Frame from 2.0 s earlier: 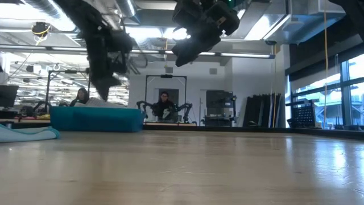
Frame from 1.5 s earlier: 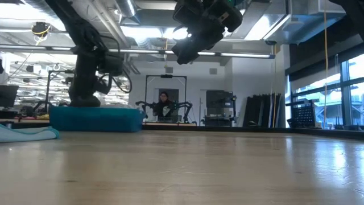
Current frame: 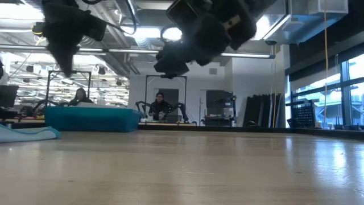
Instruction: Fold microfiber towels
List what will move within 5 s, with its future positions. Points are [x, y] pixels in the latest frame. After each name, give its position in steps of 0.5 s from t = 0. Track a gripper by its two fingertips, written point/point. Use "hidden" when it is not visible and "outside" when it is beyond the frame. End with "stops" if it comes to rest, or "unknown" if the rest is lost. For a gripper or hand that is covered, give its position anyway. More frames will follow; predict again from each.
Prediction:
light blue microfiber towel with teal trim: [20, 134] [20, 134] [20, 134] [20, 134] [43, 125] [66, 112] [80, 98] [79, 98] [81, 100] [81, 104] [100, 115]
robot's left gripper: [71, 77]/[71, 75] [46, 114]/[38, 112] [48, 130]/[38, 127] [52, 135]/[43, 132] [32, 126]/[32, 126] [121, 41]/[121, 41] [116, 20]/[116, 20] [124, 26]/[124, 26] [124, 26]/[124, 26] [99, 38]/[99, 38] [76, 41]/[76, 41]
robot's right gripper: [173, 56]/[156, 68] [197, 81]/[174, 93] [214, 87]/[190, 98] [221, 96]/[197, 106] [220, 95]/[196, 105] [218, 58]/[194, 71] [179, 45]/[167, 60] [144, 65]/[148, 80] [142, 108]/[150, 113] [149, 104]/[149, 104] [148, 55]/[148, 55]

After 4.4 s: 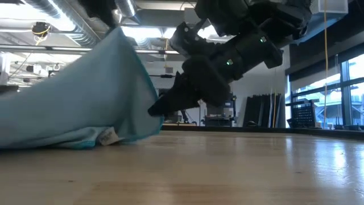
light blue microfiber towel with teal trim: [85, 104] [94, 113] [112, 108] [136, 97] [163, 91] [166, 91] [168, 92] [170, 92] stops
robot's left gripper: [115, 26]/[115, 26] [68, 48]/[68, 48] [99, 31]/[99, 31] [109, 50]/[110, 48] [123, 68]/[127, 68] [127, 84]/[131, 83] [144, 79]/[147, 73] [158, 74]/[155, 63] [152, 95]/[147, 83] [149, 87]/[144, 72] [144, 101]/[143, 94]
robot's right gripper: [149, 113]/[150, 113] [149, 58]/[149, 58] [153, 45]/[154, 45] [171, 1]/[171, 1] outside outside outside outside outside outside [183, 5]/[183, 5]

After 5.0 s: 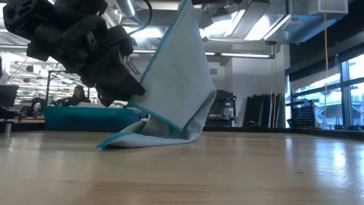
light blue microfiber towel with teal trim: [172, 92] [164, 90] [156, 88] [149, 75] [171, 76] [190, 81] [185, 80] [154, 100] [130, 118] [145, 125] [151, 129]
robot's left gripper: [144, 101]/[143, 94] [142, 84]/[142, 84] [120, 16]/[120, 16] outside outside outside outside outside [18, 50]/[18, 50] [33, 89]/[33, 89] [31, 108]/[31, 108]
robot's right gripper: [183, 5]/[183, 5] [186, 19]/[186, 19] [191, 35]/[191, 35] [192, 28]/[192, 28] [239, 19]/[239, 20] [319, 56]/[318, 56] [321, 61]/[320, 61] [279, 73]/[278, 73] [235, 112]/[234, 112] [220, 113]/[220, 113] [212, 111]/[211, 111]

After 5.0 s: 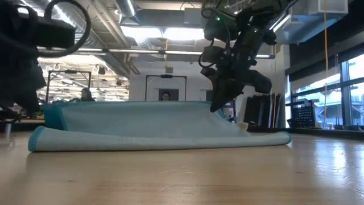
light blue microfiber towel with teal trim: [151, 129] [150, 135] [149, 141] [149, 141] [149, 141] [149, 141] [149, 141] [149, 141] [152, 136] [152, 132] [146, 130]
robot's left gripper: [31, 108]/[31, 108] [41, 107]/[42, 109] [34, 96]/[35, 103] [65, 77]/[58, 79] [57, 119]/[36, 135] [64, 137]/[37, 156] [47, 148]/[22, 165] [39, 155]/[37, 157] [69, 115]/[69, 115] [107, 103]/[107, 103] [85, 101]/[85, 101]
robot's right gripper: [212, 111]/[211, 111] [216, 125]/[213, 124] [221, 119]/[217, 116] [267, 102]/[255, 101] [278, 104]/[267, 102] [294, 130]/[282, 127] [287, 127]/[275, 124] [282, 124]/[270, 121] [227, 54]/[214, 56] [179, 70]/[170, 71] [75, 110]/[99, 94]

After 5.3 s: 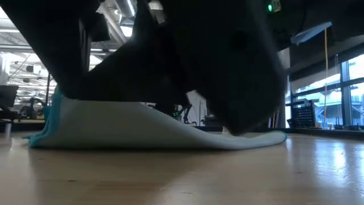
light blue microfiber towel with teal trim: [139, 129] [142, 129] [138, 126] [125, 131] [142, 119] [216, 130] [237, 112] [264, 109] [266, 109] [263, 108] [262, 108]
robot's left gripper: [76, 96]/[76, 96] [90, 95]/[90, 95] [89, 94]/[89, 94] [66, 44]/[63, 42] outside [91, 1]/[91, 1] [151, 52]/[154, 54] [211, 72]/[205, 62] [219, 75]/[211, 60] [231, 84]/[224, 70] [236, 103]/[234, 93]
robot's right gripper: [76, 94]/[99, 81] [69, 118]/[90, 99] [80, 116]/[81, 114] [68, 163]/[68, 161] [122, 59]/[122, 58] [212, 101]/[212, 100] [223, 57]/[223, 56] [266, 59]/[265, 59] [266, 60]/[266, 60] [264, 57]/[263, 57] [262, 56]/[262, 55]

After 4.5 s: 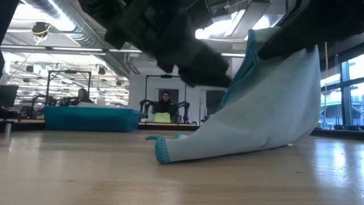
light blue microfiber towel with teal trim: [263, 108] [262, 108] [261, 106] [262, 106] [256, 102] [248, 115] [247, 128] [250, 134] [252, 136] [254, 138] [255, 138]
robot's left gripper: [231, 84]/[224, 70] [236, 103]/[234, 93] [231, 112]/[230, 109] [215, 123]/[215, 123] [202, 77]/[202, 77] [195, 82]/[195, 82] [196, 117]/[196, 117] [197, 114]/[197, 116] [205, 111]/[206, 112] [196, 120]/[196, 120] [193, 119]/[187, 123]
robot's right gripper: [264, 57]/[263, 57] [262, 56]/[262, 55] [258, 51]/[257, 50] [272, 53]/[272, 53] [269, 54]/[269, 54] [253, 77]/[254, 76] [253, 110]/[253, 109] [257, 125]/[258, 120] [251, 109]/[255, 96] [273, 115]/[267, 106] [294, 104]/[278, 100]

